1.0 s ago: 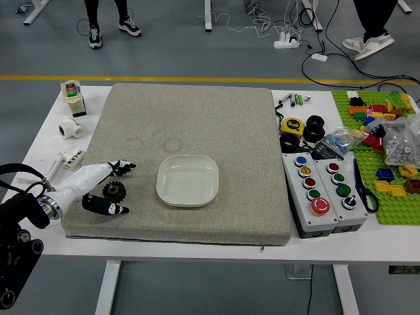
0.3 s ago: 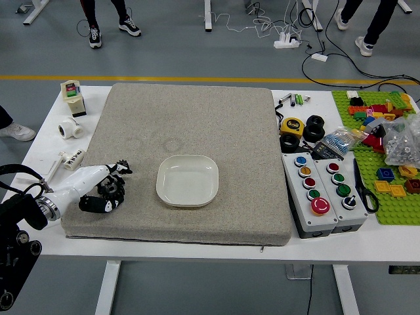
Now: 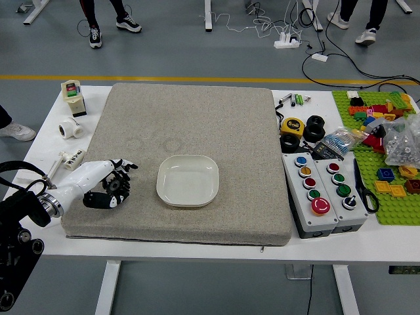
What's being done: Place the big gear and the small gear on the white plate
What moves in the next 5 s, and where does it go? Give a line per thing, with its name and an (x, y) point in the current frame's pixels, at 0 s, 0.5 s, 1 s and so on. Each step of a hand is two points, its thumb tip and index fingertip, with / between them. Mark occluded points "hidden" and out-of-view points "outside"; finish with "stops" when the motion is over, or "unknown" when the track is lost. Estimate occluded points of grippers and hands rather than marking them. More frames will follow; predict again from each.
big black gear: (115, 186) (156, 169) (188, 161) (176, 173) (172, 182) stops
small black gear: hidden hidden (122, 167) hidden hidden (122, 167) (122, 167) (122, 166) (132, 157) (181, 157) (202, 174)
white and black robot hand: (123, 197)/(137, 167) (161, 182)/(180, 150) (194, 175)/(212, 146) (192, 183)/(207, 144) (180, 175)/(190, 132) (138, 168)/(148, 128) (131, 178)/(143, 145) (126, 175)/(138, 154) (133, 165)/(147, 149) (183, 165)/(198, 150) (203, 179)/(218, 162)

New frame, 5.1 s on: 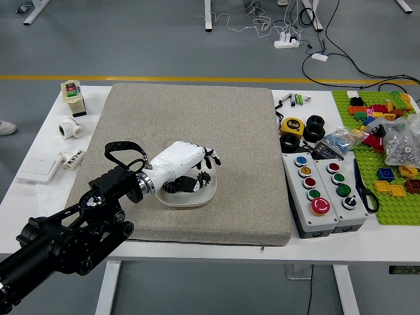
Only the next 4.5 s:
small black gear: (203, 178) (190, 166) (198, 169) stops
white and black robot hand: (205, 182)/(220, 164) (212, 188)/(218, 146) (172, 121)/(161, 87) (118, 124)/(112, 110) (61, 112)/(83, 114) (42, 113)/(70, 117) (22, 122)/(51, 123) (13, 119)/(45, 120) stops

